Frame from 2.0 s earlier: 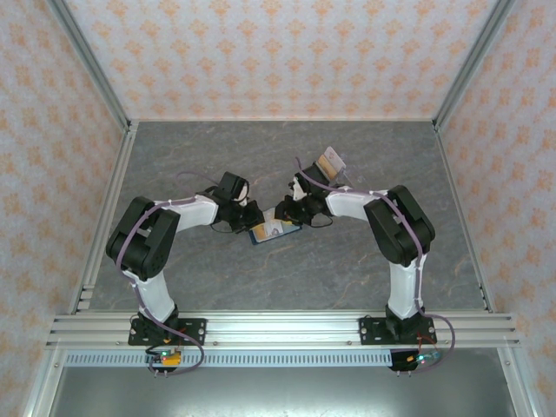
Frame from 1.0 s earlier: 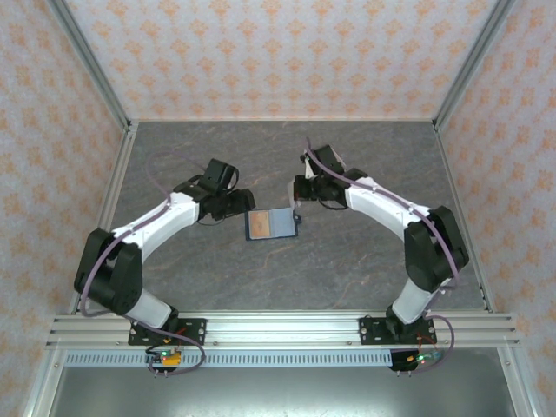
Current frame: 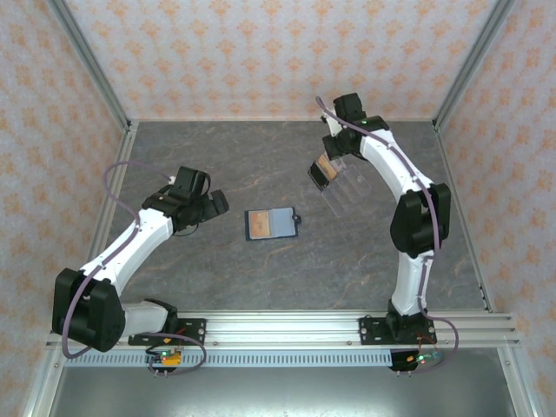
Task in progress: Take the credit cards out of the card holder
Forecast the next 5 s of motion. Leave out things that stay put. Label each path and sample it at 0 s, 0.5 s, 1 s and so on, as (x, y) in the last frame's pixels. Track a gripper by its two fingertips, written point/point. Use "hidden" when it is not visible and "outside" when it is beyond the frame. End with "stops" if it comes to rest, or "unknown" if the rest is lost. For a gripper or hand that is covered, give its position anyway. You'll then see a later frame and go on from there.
robot's left gripper: (190, 217)/(220, 204) (194, 219)/(223, 206) (196, 219)/(224, 207) (197, 221)/(225, 208) (197, 222)/(224, 208) (198, 223)/(225, 209) (208, 223)/(233, 209) (240, 225)/(250, 220) (248, 227)/(253, 225) stops
robot's right gripper: (334, 147)/(334, 147) (333, 153)/(333, 153) (332, 155)/(336, 153) (328, 157)/(343, 155) (280, 195)/(297, 195) (265, 224)/(277, 224) (269, 224)/(276, 223) stops

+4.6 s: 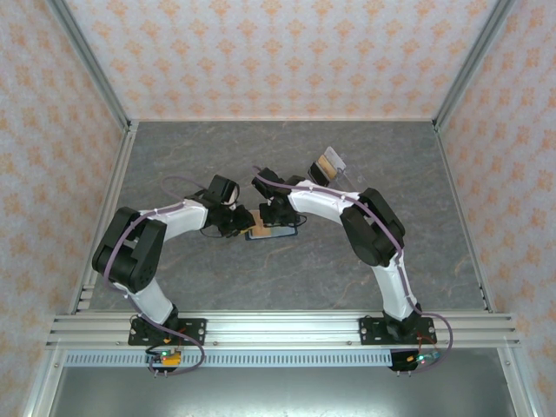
robot's left gripper: (249, 228)/(253, 226) (253, 228)/(256, 226) (254, 226)/(254, 226) (246, 224)/(253, 221) (258, 221)/(274, 212) (262, 222)/(282, 209) (252, 218)/(271, 207) (250, 222)/(259, 216) (256, 225)/(263, 221) (259, 227)/(263, 224) (261, 226)/(264, 225)
robot's right gripper: (270, 224)/(275, 223) (270, 224)/(275, 223) (273, 223)/(283, 223) (280, 211)/(288, 213) (288, 208)/(296, 209) (292, 201)/(303, 203) (287, 207)/(295, 208) (273, 219)/(279, 220) stops

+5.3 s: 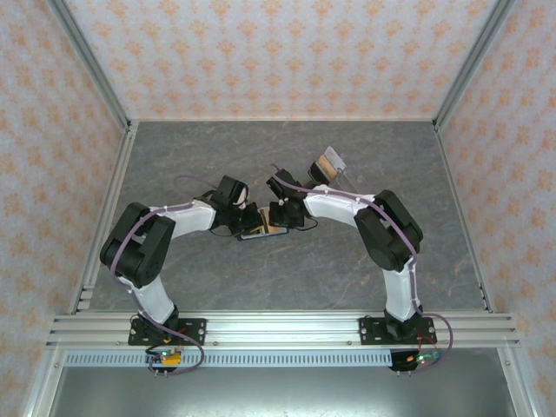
orange card: (269, 221) (267, 220) (267, 220) (267, 220) (267, 220) (251, 213) (254, 196) (259, 181) (273, 173) (305, 163) (326, 160)
robot's left gripper: (262, 225)/(262, 225) (259, 224)/(259, 223) (258, 224)/(259, 224) (259, 224)/(262, 222) (260, 225)/(262, 224) (248, 218)/(248, 218) (246, 199)/(246, 199) (255, 187)/(255, 187) (251, 189)/(255, 183) (210, 214)/(232, 197) (204, 217)/(228, 201)
robot's right gripper: (275, 223)/(280, 223) (273, 223)/(279, 224) (270, 221)/(277, 222) (270, 223)/(277, 224) (270, 224)/(277, 224) (270, 221)/(279, 222) (262, 190)/(276, 197) (258, 176)/(264, 183) (263, 175)/(263, 175) (312, 156)/(312, 156) (328, 155)/(328, 155)

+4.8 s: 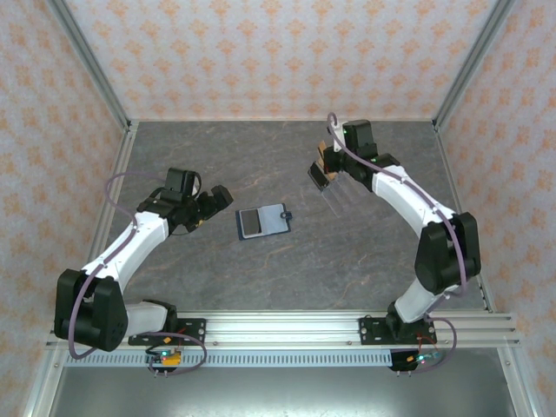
robot's left gripper: (204, 217)/(228, 200) (205, 219)/(229, 202) (207, 221)/(231, 204) (208, 221)/(231, 204) (209, 222)/(232, 204) (209, 222)/(232, 205) (212, 224)/(235, 208) (230, 226)/(243, 217) (242, 224)/(246, 221) stops
robot's right gripper: (328, 154)/(328, 154) (327, 158)/(327, 158) (325, 160)/(328, 159) (323, 157)/(332, 153) (292, 169)/(310, 167) (258, 217)/(268, 219) (256, 215)/(262, 216) (258, 219)/(262, 219) (259, 219)/(262, 219) stops

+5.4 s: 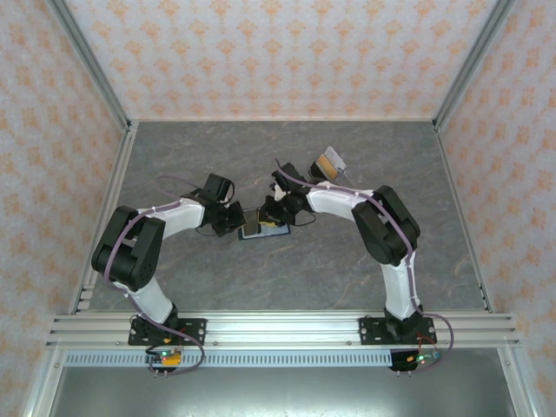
black card: (251, 222) (251, 221) (251, 221) (254, 220) (257, 219) (256, 219) (255, 220) (255, 220) (267, 210) (284, 196) (301, 184)
robot's left gripper: (243, 224)/(243, 224) (243, 224)/(243, 224) (243, 224)/(243, 224) (239, 226)/(242, 225) (239, 226)/(242, 225) (244, 220)/(245, 219) (245, 223)/(245, 223) (245, 223)/(245, 223) (241, 224)/(246, 221) (216, 216)/(239, 203) (198, 219)/(225, 205)
robot's right gripper: (260, 221)/(264, 223) (260, 223)/(264, 224) (259, 224)/(261, 225) (263, 222)/(263, 222) (267, 219)/(267, 219) (266, 220)/(266, 220) (261, 221)/(264, 222) (261, 220)/(262, 220) (270, 213)/(270, 213) (305, 177)/(305, 177) (320, 167)/(320, 167)

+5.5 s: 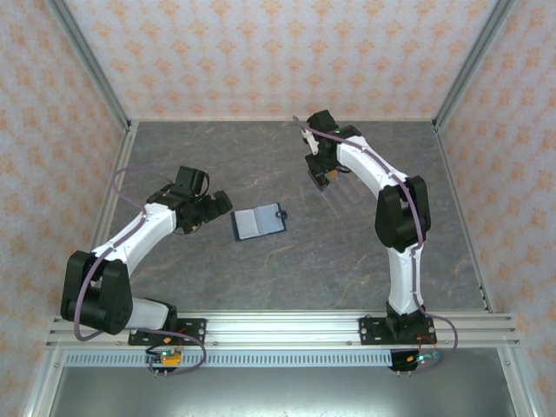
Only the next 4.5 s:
robot's left gripper: (199, 221)/(225, 207) (200, 221)/(226, 207) (199, 222)/(226, 208) (202, 225)/(228, 209) (226, 224)/(240, 215) (237, 226)/(243, 222) (249, 219)/(249, 219) (254, 213)/(257, 211) (193, 199)/(218, 186) (144, 205)/(176, 190)
robot's right gripper: (321, 167)/(321, 167) (323, 170)/(323, 170) (318, 172)/(323, 170) (307, 177)/(321, 175) (269, 210)/(280, 210) (270, 218)/(280, 218) (272, 224)/(281, 224) (271, 223)/(281, 223) (306, 172)/(330, 176) (383, 166)/(414, 180)

